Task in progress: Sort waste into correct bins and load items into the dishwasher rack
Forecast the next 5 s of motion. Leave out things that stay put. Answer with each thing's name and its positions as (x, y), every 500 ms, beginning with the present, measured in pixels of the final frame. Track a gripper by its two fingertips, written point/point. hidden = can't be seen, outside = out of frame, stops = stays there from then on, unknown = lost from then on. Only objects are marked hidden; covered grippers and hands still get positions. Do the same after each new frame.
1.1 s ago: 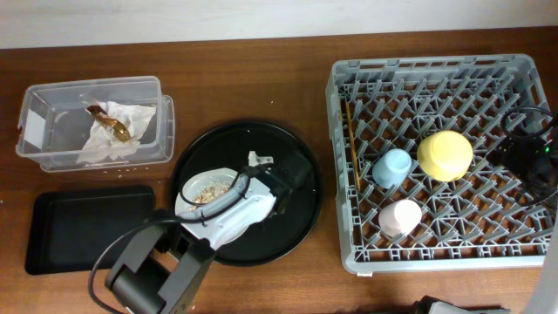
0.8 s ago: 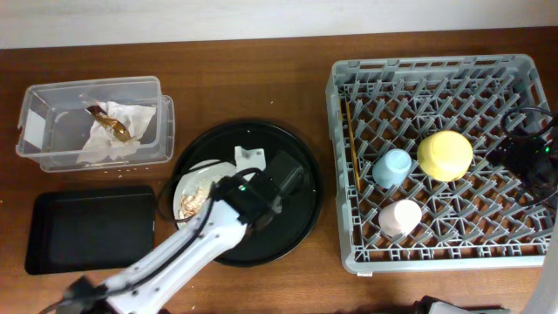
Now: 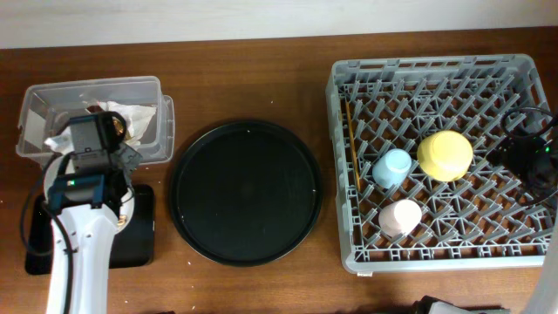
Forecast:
light grey plate: (90, 195) (97, 196) (103, 192) (115, 195) (190, 192) (232, 189) (245, 190) (245, 190) (245, 190) (260, 165) (314, 124)
beige food scraps and rice: (100, 212) (102, 233) stops
left gripper: (51, 143)/(133, 160) (93, 167)/(86, 181) (95, 163)/(88, 177) (105, 170)/(97, 180) (198, 176)/(190, 186) (191, 168)/(197, 185) (143, 162)/(165, 185) (129, 169)/(155, 192) stops
right gripper: (489, 157)/(500, 148) (489, 157)/(500, 148) (489, 157)/(500, 148) (489, 157)/(500, 148) (489, 157)/(500, 148) (489, 157)/(500, 148) (439, 164)/(447, 153) (289, 186)/(285, 168) (261, 191)/(284, 188) (286, 171)/(293, 163) (330, 135)/(335, 127)

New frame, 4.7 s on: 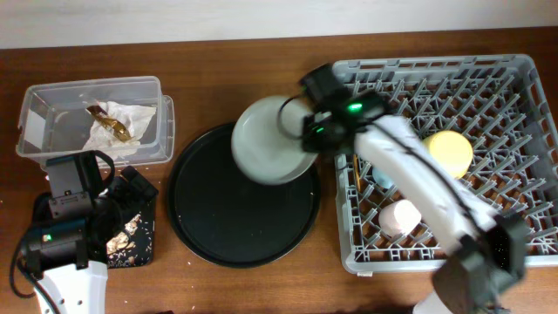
light grey plate: (275, 140) (348, 110) (360, 98) (358, 92) stops
left gripper: (128, 169)/(154, 193) (128, 169)/(154, 193) (128, 169)/(154, 193) (128, 169)/(154, 193) (128, 169)/(154, 193) (128, 169)/(154, 193) (128, 169)/(154, 193) (132, 170)/(156, 194) (130, 197)/(168, 201) (133, 208)/(174, 206) (137, 204)/(173, 206)
right gripper: (305, 147)/(305, 134) (352, 124)/(362, 120) (383, 176)/(394, 158) (389, 211)/(407, 181) (384, 196)/(417, 182) (393, 187)/(439, 188) (401, 187)/(451, 185) stops

